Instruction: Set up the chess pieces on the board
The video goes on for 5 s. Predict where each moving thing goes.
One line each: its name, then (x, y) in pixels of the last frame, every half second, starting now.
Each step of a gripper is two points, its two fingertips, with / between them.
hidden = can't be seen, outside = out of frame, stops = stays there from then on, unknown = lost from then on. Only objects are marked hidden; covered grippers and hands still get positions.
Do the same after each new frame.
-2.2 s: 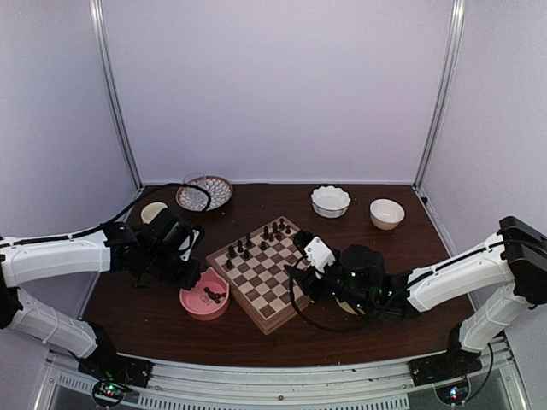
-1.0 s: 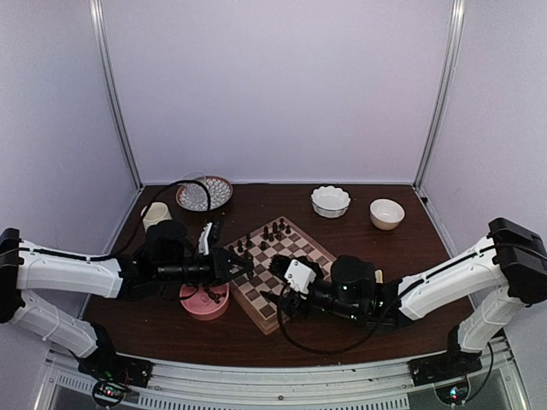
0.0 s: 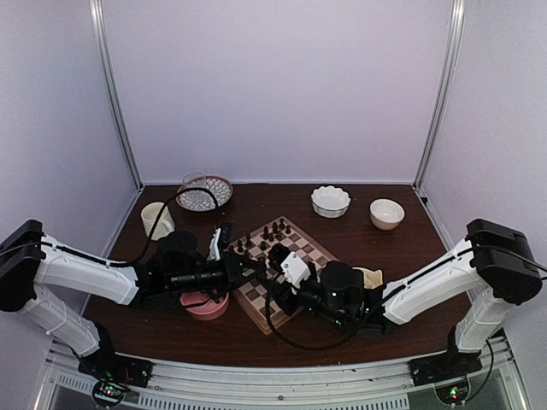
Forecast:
tall dark chess piece: (262, 267) (262, 263) (261, 258) (254, 245) (249, 274) (245, 296) (244, 297) (243, 293) (244, 290) (248, 286) (251, 272)
robot's left gripper: (263, 269)/(265, 268) (264, 265)/(266, 263) (245, 259)/(252, 254) (201, 248)/(212, 262) (226, 263)/(233, 294) (237, 276)/(240, 303) (240, 281)/(241, 305) (242, 291)/(242, 304) (242, 288)/(243, 300) (243, 286)/(244, 293) (244, 272)/(246, 278)
robot's right gripper: (258, 279)/(270, 266) (262, 273)/(267, 267) (266, 271)/(269, 268) (261, 254)/(263, 250) (258, 287)/(259, 284) (256, 299)/(257, 297) (252, 299)/(253, 296) (251, 295)/(252, 293) (251, 295)/(252, 292) (253, 297)/(258, 283) (265, 287)/(270, 271)

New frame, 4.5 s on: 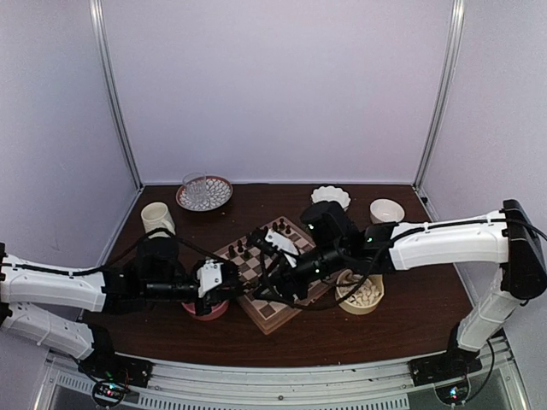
tall dark chess piece: (249, 285) (252, 271) (254, 262) (253, 261) (255, 263) (255, 263) (256, 266) (259, 252) (261, 240) hidden hidden
robot's left gripper: (243, 286)/(244, 292) (244, 273)/(246, 278) (250, 267)/(252, 273) (250, 268)/(252, 273) (251, 272)/(253, 277) (251, 272)/(253, 278) (254, 273)/(255, 279) (244, 263)/(252, 285) (198, 245)/(223, 266) (182, 263)/(204, 278) (180, 268)/(200, 280)
robot's right gripper: (254, 297)/(260, 282) (265, 284)/(270, 270) (255, 264)/(261, 255) (256, 263)/(261, 255) (255, 267)/(261, 258) (256, 269)/(260, 262) (256, 268)/(259, 264) (260, 268)/(261, 265) (254, 232)/(257, 229) (253, 224)/(256, 221) (252, 234)/(255, 232)

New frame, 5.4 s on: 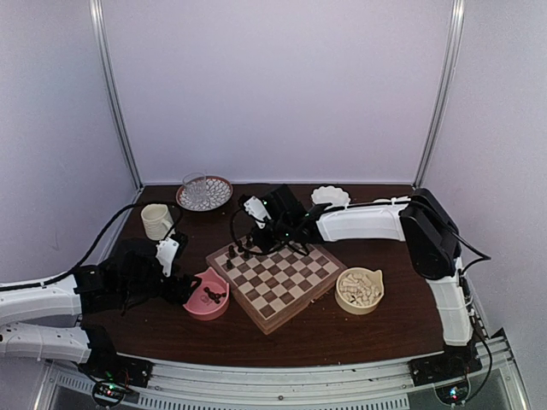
robot's left gripper: (180, 269)/(200, 280) (181, 269)/(201, 281) (181, 270)/(201, 282) (181, 270)/(201, 282) (181, 271)/(201, 282) (181, 272)/(201, 284) (182, 274)/(202, 285) (188, 281)/(205, 291) (197, 283)/(210, 295) (205, 280)/(209, 285) (209, 284)/(209, 284)
robot's right gripper: (254, 234)/(257, 232) (258, 234)/(260, 232) (255, 231)/(258, 229) (256, 231)/(259, 229) (256, 231)/(259, 229) (255, 232)/(260, 229) (253, 232)/(260, 226) (252, 213)/(260, 208) (265, 247)/(272, 241) (277, 262)/(284, 255) (276, 257)/(283, 250)

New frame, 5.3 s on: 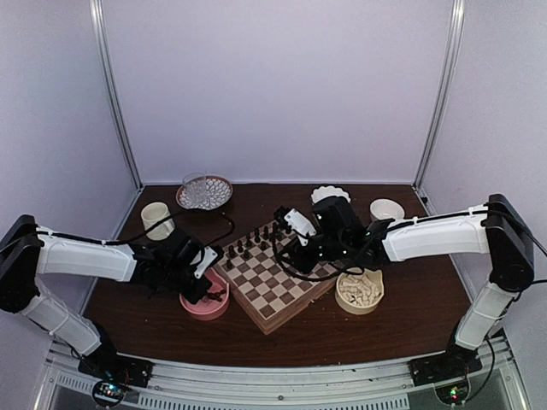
dark chess pawn: (218, 295) (218, 295) (218, 295) (219, 296) hidden hidden (202, 297) hidden hidden hidden hidden
dark chess pawn: (210, 295) (210, 296) (211, 296) hidden hidden hidden (198, 288) hidden hidden hidden hidden
robot's left gripper: (206, 287)/(206, 287) (200, 285)/(208, 292) (207, 294)/(215, 303) (210, 296)/(214, 300) (201, 284)/(209, 292) (195, 288)/(206, 298) (185, 273)/(203, 277) (184, 290)/(201, 289) (192, 295)/(204, 294) (202, 295)/(206, 295) (196, 285)/(201, 286)
robot's right gripper: (277, 257)/(284, 251) (277, 257)/(284, 250) (277, 257)/(284, 250) (277, 257)/(284, 250) (277, 257)/(284, 250) (277, 257)/(284, 250) (277, 256)/(284, 250) (277, 257)/(284, 250) (277, 257)/(284, 250) (277, 257)/(284, 250) (269, 267)/(275, 259)

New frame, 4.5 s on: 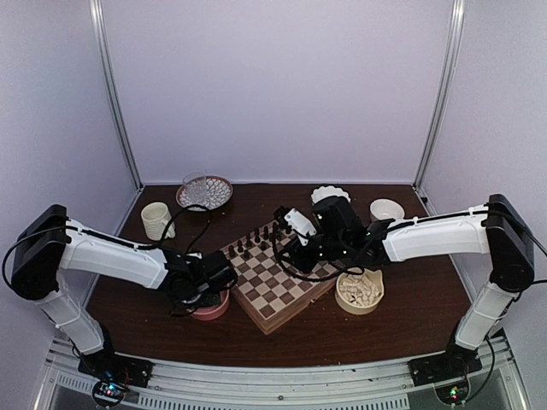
dark chess pawn: hidden hidden (200, 293) (214, 303) (222, 306) (222, 299) (227, 300) (232, 303) (241, 286) (256, 252) hidden
dark chess pawn: hidden hidden (202, 288) (215, 299) (221, 303) (221, 295) (225, 296) (224, 296) (215, 290) (205, 287) (201, 284)
robot's left gripper: (202, 296)/(206, 295) (197, 285)/(201, 285) (197, 291)/(200, 293) (210, 305)/(212, 308) (219, 309)/(221, 313) (214, 297)/(215, 301) (222, 303)/(222, 307) (223, 304)/(223, 308) (207, 293)/(208, 297) (202, 293)/(204, 297) (197, 289)/(199, 293)
robot's right gripper: (277, 257)/(284, 250) (271, 265)/(277, 257) (251, 295)/(254, 285) (243, 307)/(244, 296) (238, 312)/(239, 299) (238, 313)/(238, 298) (237, 311)/(235, 296) (236, 310)/(236, 307) (241, 287)/(242, 284) (282, 263)/(284, 261) (296, 279)/(294, 273)

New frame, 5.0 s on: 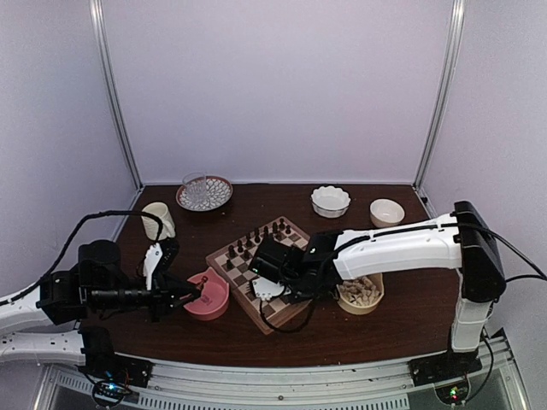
dark chess pawn: (202, 284) (198, 284) (195, 280) (185, 257) (191, 245) (190, 246) (193, 245) (195, 248) (193, 246) (194, 250) (196, 252)
robot's left gripper: (197, 289)/(199, 293) (193, 290)/(195, 293) (192, 287)/(194, 291) (181, 262)/(185, 265) (189, 250)/(193, 253) (187, 248)/(191, 250) (190, 251)/(194, 254) (191, 252)/(195, 255) (190, 251)/(194, 254) (191, 253)/(195, 256) (192, 257)/(196, 259)
robot's right gripper: (295, 278)/(294, 273) (291, 281)/(290, 278) (284, 277)/(281, 262) (274, 257)/(288, 237) (271, 264)/(287, 252) (273, 281)/(284, 273) (274, 285)/(282, 279) (276, 283)/(278, 281) (265, 264)/(268, 262) (255, 247)/(257, 246) (257, 245)/(259, 244)

